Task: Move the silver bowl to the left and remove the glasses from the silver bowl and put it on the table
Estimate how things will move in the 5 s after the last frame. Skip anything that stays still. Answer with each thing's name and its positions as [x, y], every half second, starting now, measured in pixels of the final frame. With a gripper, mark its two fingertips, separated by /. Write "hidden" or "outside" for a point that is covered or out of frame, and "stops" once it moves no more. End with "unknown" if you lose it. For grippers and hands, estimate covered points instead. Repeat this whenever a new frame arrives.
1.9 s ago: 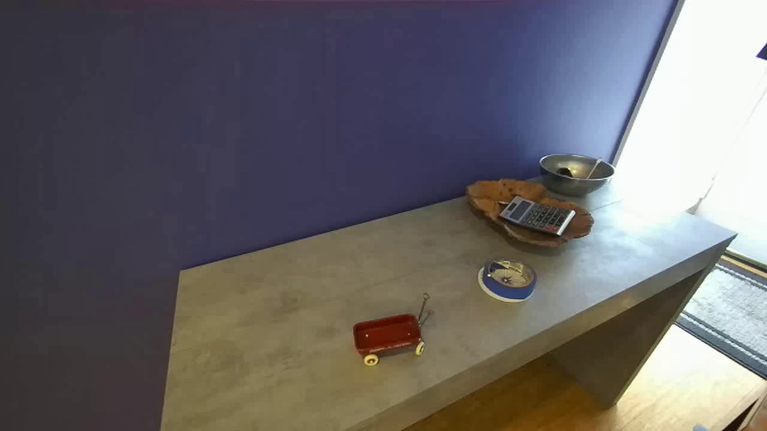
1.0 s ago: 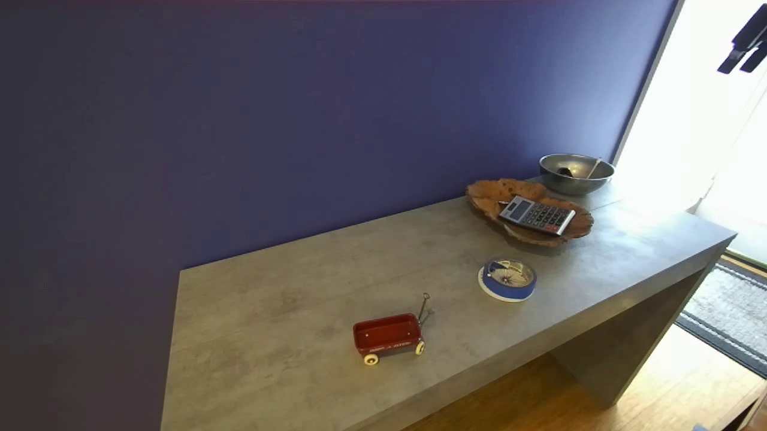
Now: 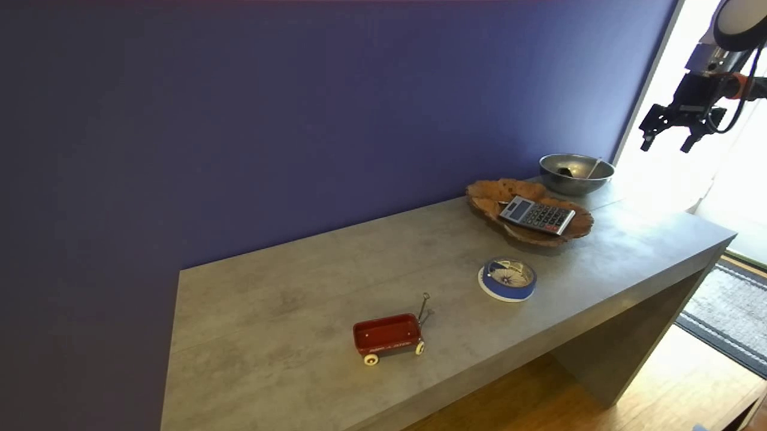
silver bowl: [576, 174] [576, 174] [576, 174] [575, 173] [569, 165] [571, 150] [569, 145] [558, 156] [502, 183] [459, 204] [438, 212]
black sunglasses with blue lenses: [572, 178] [572, 178] [572, 178] [571, 178] [565, 171] hidden hidden hidden [461, 210] [450, 215] [432, 224]
small white spatula: [590, 175] [590, 175] [590, 175] [589, 174] [580, 167] [574, 149] [559, 143] hidden [455, 207] [445, 212] [428, 219]
gripper: [682, 152]/[645, 151] [653, 178]/[615, 169] [626, 187]/[595, 175] [613, 191]/[600, 185] [598, 183]/[596, 183] [610, 151]/[608, 151] [591, 157]/[590, 157] [590, 159]/[588, 159] [523, 185]/[522, 184] [463, 211]/[462, 211] [452, 206]/[451, 206]

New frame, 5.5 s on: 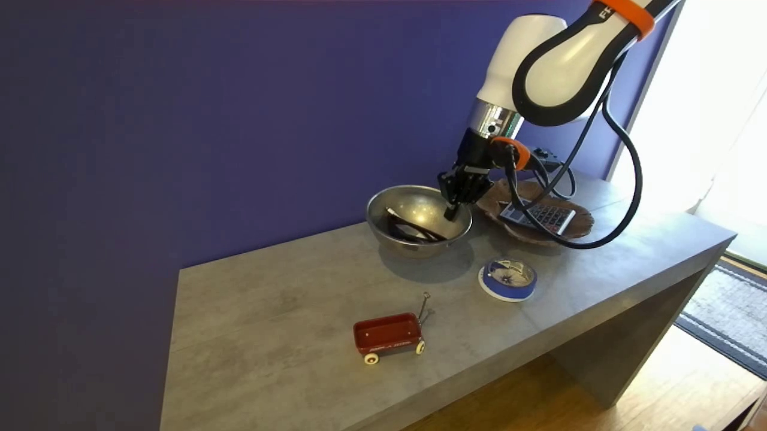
silver bowl: [418, 220] [406, 234] [401, 245] stops
black sunglasses with blue lenses: [415, 232] [404, 245] [400, 255] [399, 256] [399, 256] [399, 256] [399, 256] [399, 256] [399, 252] [397, 235] [410, 188]
small white spatula: [412, 226] [401, 240] [397, 249] stops
gripper: [451, 218]/[449, 218] [440, 232]/[439, 232] [435, 242]/[433, 242] [438, 217]/[420, 218] [433, 184]/[403, 188] [434, 223]/[410, 236] [422, 246]/[406, 257] [408, 249]/[398, 256] [399, 251]/[397, 252] [395, 237]/[394, 237] [406, 190]/[405, 191]

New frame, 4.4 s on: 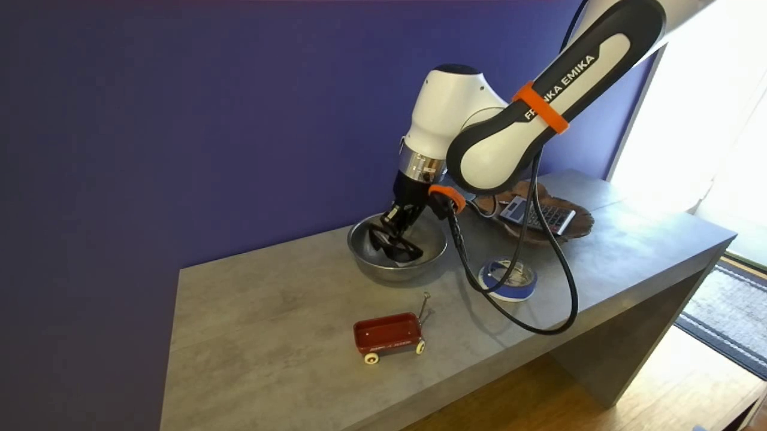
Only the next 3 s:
black sunglasses with blue lenses: [394, 244] [408, 198] [456, 185] [482, 205] [476, 226] [464, 233] [461, 237]
gripper: [394, 241]/[393, 242] [402, 201]/[401, 201] [455, 181]/[454, 181] [487, 206]/[485, 207] [477, 225]/[475, 226] [464, 228]/[460, 229] [471, 208]/[449, 210]

